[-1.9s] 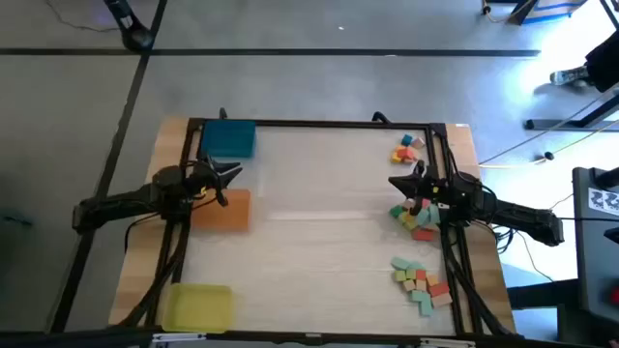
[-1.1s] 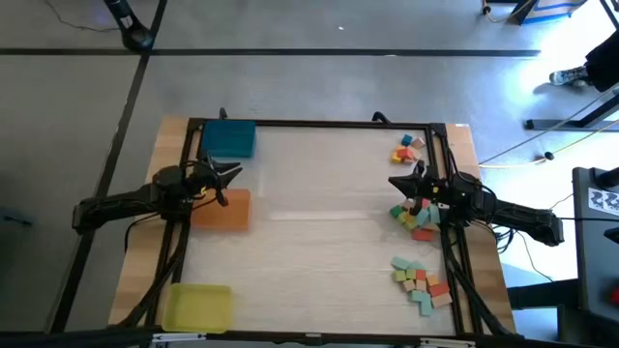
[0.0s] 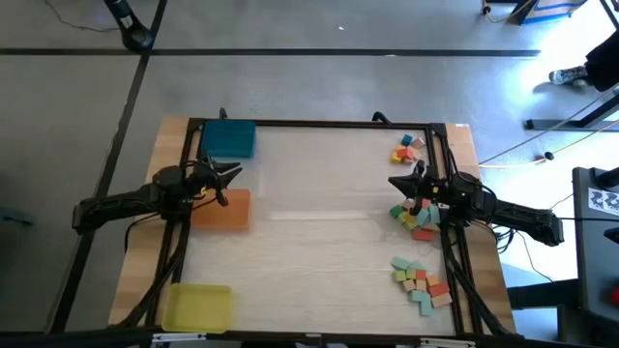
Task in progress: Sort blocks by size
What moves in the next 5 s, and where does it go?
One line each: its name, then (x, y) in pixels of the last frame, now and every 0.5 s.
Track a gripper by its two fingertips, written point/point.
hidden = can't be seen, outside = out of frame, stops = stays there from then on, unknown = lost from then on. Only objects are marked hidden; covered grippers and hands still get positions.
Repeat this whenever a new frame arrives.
robot's left gripper: (241, 165)/(242, 169) (241, 165)/(242, 169) (241, 165)/(242, 169) (240, 164)/(241, 167) (239, 162)/(239, 165) (258, 160)/(259, 163) (306, 170)/(307, 174) (352, 187)/(353, 191) (375, 195)/(376, 201) (389, 195)/(391, 209) (398, 198)/(400, 211)

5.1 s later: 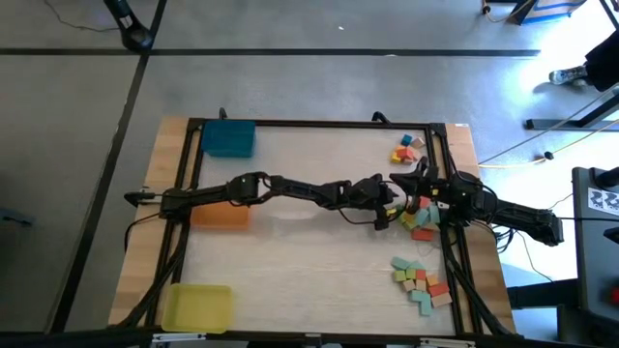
robot's left gripper: (398, 196)/(400, 209) (389, 198)/(390, 212) (374, 201)/(375, 214) (372, 204)/(374, 218) (372, 208)/(372, 221) (375, 212)/(374, 219) (354, 194)/(353, 202) (292, 150)/(296, 158) (249, 128)/(255, 134) (232, 127)/(239, 132) (237, 128)/(247, 135)

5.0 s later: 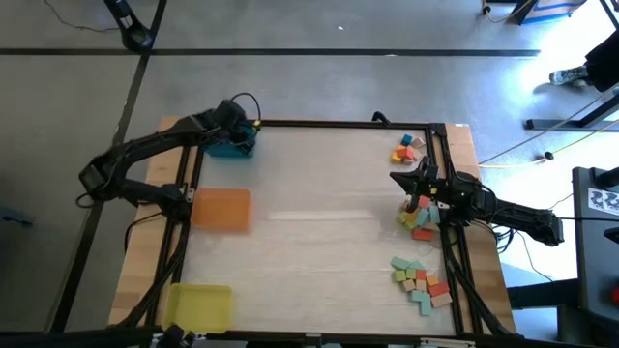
robot's left gripper: (237, 128)/(247, 135) (264, 138)/(271, 148) (282, 149)/(287, 161) (283, 149)/(288, 162) (284, 149)/(289, 161) (284, 150)/(288, 162) (284, 151)/(289, 163) (286, 153)/(290, 165) (286, 153)/(290, 165) (286, 152)/(291, 165) (287, 157)/(291, 170)
robot's right gripper: (390, 174)/(390, 174) (392, 174)/(392, 174) (390, 174)/(390, 174) (393, 175)/(393, 175) (394, 199)/(394, 198) (401, 218)/(402, 209) (402, 220)/(400, 206) (401, 223)/(398, 209) (403, 219)/(400, 205) (402, 221)/(401, 207) (402, 219)/(401, 210)

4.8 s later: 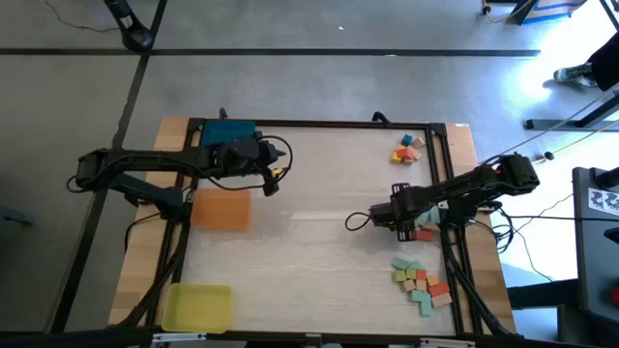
yellow-green cube: hidden hidden hidden (303, 151) (282, 142) (252, 129) hidden hidden hidden hidden (235, 132)
robot's left gripper: (287, 156)/(291, 169) (287, 162)/(290, 174) (275, 156)/(279, 169) (260, 133)/(267, 145) (257, 126)/(265, 138) (251, 119)/(259, 130) (251, 120)/(259, 131) (251, 120)/(259, 132) (251, 120)/(259, 132) (251, 123)/(258, 135) (255, 136)/(261, 148)
robot's right gripper: (401, 221)/(400, 208) (399, 217)/(398, 210) (357, 196)/(356, 187) (311, 159)/(313, 151) (276, 147)/(278, 139) (248, 132)/(251, 124) (243, 124)/(247, 118) (242, 123)/(247, 116) (242, 129)/(248, 118) (283, 138)/(286, 125) (340, 158)/(342, 144)

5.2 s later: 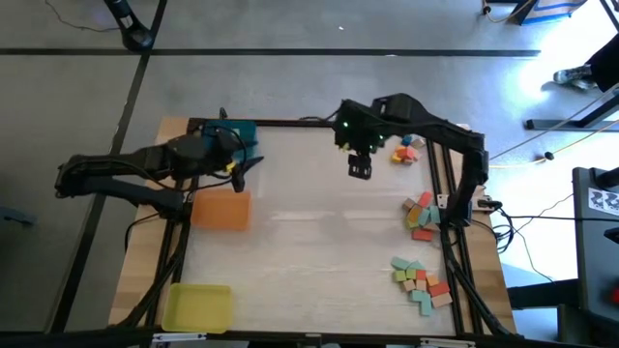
tan wooden cube: (408, 204) (408, 204) (408, 204) hidden hidden hidden hidden (357, 175) (324, 149) (291, 130) (260, 118)
robot's left gripper: (259, 145)/(265, 157) (276, 160)/(280, 174) (278, 167)/(281, 180) (274, 173)/(277, 187) (264, 174)/(266, 188) (259, 174)/(262, 188) (259, 174)/(262, 188) (259, 174)/(262, 188) (260, 171)/(263, 185) (258, 159)/(262, 174) (257, 154)/(261, 168)
robot's right gripper: (351, 164)/(354, 149) (387, 179)/(392, 165) (404, 197)/(412, 186) (406, 203)/(414, 193) (406, 208)/(414, 198) (404, 207)/(410, 200) (402, 205)/(407, 199) (355, 177)/(359, 170) (318, 149)/(322, 142) (291, 133)/(294, 126) (258, 122)/(262, 115)

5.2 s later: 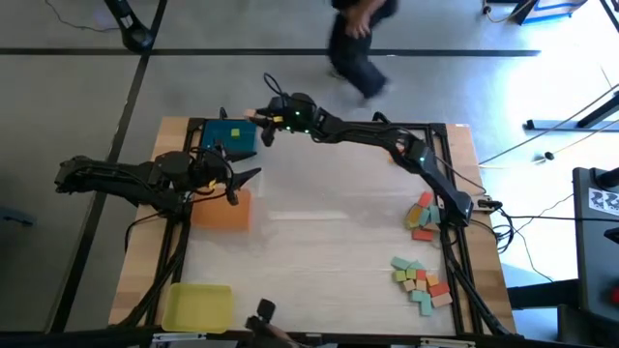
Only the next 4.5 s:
tan wooden cube: (250, 114) (243, 113) (244, 125) (244, 137) stops
robot's left gripper: (257, 154)/(261, 168) (257, 155)/(261, 169) (257, 155)/(261, 169) (257, 155)/(261, 169) (258, 157)/(262, 171) (262, 161)/(266, 175) (266, 166)/(270, 179) stops
robot's right gripper: (250, 118)/(253, 112) (243, 118)/(247, 112) (242, 117)/(248, 109) (243, 110)/(249, 100) (275, 101)/(280, 89) (330, 106)/(335, 93) (358, 125)/(363, 113) (378, 137)/(384, 126) (388, 154)/(393, 144) (392, 148)/(399, 139)

